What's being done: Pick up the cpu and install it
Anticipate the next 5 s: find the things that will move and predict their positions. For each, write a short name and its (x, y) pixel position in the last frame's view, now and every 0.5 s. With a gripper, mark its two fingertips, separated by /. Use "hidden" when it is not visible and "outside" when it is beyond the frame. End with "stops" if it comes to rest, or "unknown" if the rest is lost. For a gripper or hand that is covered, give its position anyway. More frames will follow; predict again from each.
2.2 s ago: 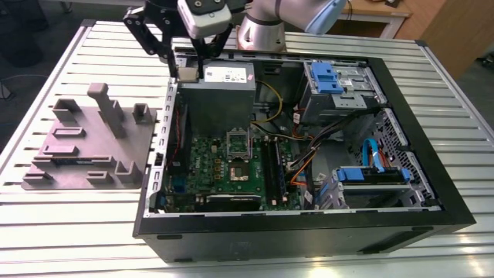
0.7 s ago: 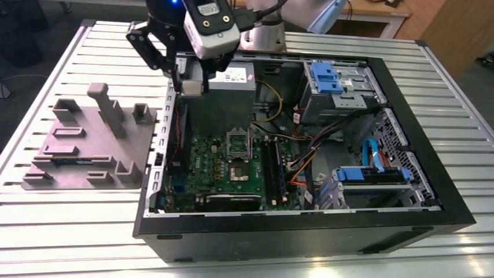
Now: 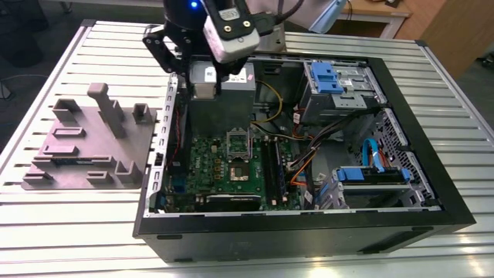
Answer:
square silver CPU: (204, 91) (218, 92) (232, 93) (246, 94) (252, 94) (255, 94) (255, 94) (255, 95) (255, 98) (254, 103) (254, 109)
gripper: (218, 90)/(194, 90) (232, 92)/(209, 91) (246, 93)/(223, 92) (259, 94)/(236, 93) (266, 94)/(243, 94) (268, 94)/(245, 94) (268, 94)/(245, 94) (268, 95)/(245, 94) (268, 98)/(245, 98) (268, 102)/(245, 102) (267, 108)/(244, 107)

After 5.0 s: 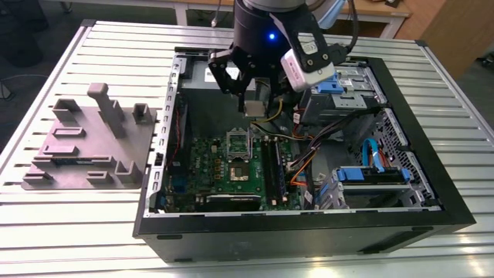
square silver CPU: (254, 109) (254, 115) (253, 120) (253, 123) (253, 125) (252, 128) (252, 131) (252, 133) stops
gripper: (267, 108)/(244, 107) (267, 115)/(244, 114) (266, 120)/(244, 120) (266, 123)/(243, 122) (266, 124)/(243, 123) (265, 127)/(243, 127) (264, 130)/(243, 130) (264, 132)/(242, 132) stops

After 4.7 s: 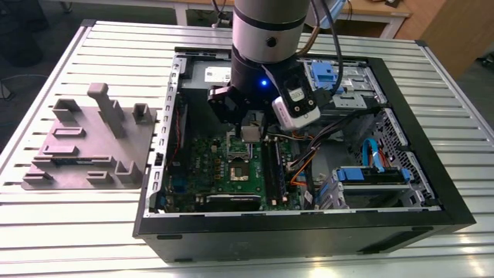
square silver CPU: (250, 134) (249, 137) (248, 140) (248, 142) (247, 145) (247, 147) (246, 151) (245, 153) (244, 156) (244, 159) (243, 160)
gripper: (263, 133)/(241, 133) (261, 136)/(240, 136) (260, 140)/(239, 140) (260, 141)/(239, 141) (259, 143)/(239, 143) (258, 146)/(238, 146) (258, 149)/(237, 149) (256, 152)/(236, 152) (255, 155)/(236, 155) (255, 157)/(236, 157) (254, 160)/(235, 160)

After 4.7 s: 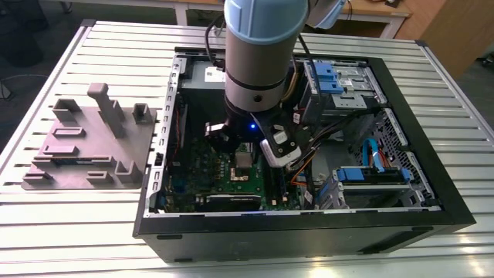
square silver CPU: (243, 160) (243, 161) (242, 162) (241, 164) (240, 166) (240, 168) stops
gripper: (255, 158)/(235, 159) (254, 160)/(235, 161) (254, 161)/(235, 161) (253, 162)/(234, 162) (252, 165)/(233, 165) (250, 167)/(232, 167) stops

